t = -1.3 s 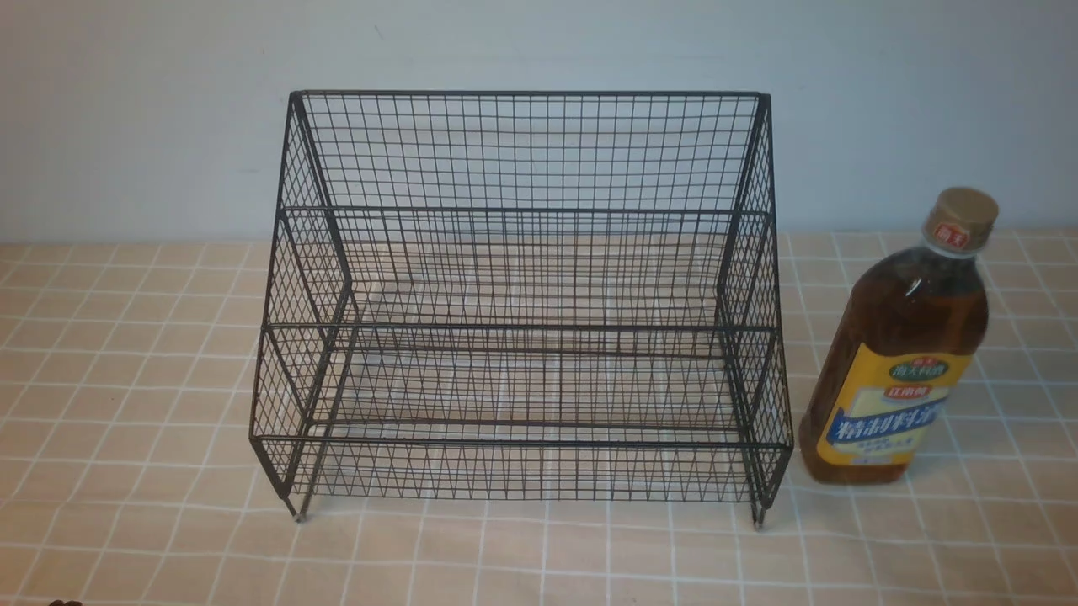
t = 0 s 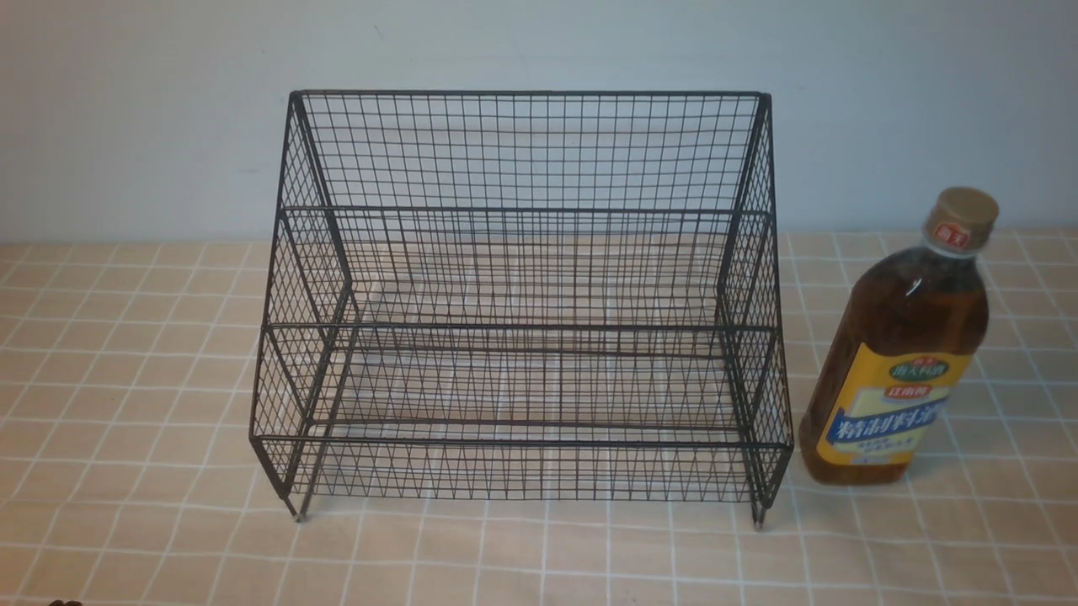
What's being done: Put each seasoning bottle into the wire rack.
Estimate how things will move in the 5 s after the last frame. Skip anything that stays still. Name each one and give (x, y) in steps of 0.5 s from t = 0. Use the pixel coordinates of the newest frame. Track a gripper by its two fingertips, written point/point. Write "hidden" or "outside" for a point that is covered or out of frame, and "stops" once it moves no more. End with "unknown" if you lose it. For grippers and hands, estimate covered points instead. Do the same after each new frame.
cooking wine bottle with yellow label: (896, 347) (896, 347) (896, 347) (935, 322) (984, 291) (984, 101) (773, 154) (715, 241) (704, 265) stops
robot's right gripper: outside outside (1019, 237)/outside (896, 247)/(963, 237) (1017, 118)/outside outside outside (704, 105)/(754, 97) (679, 110)/(748, 100) (968, 140)/(1019, 130) outside

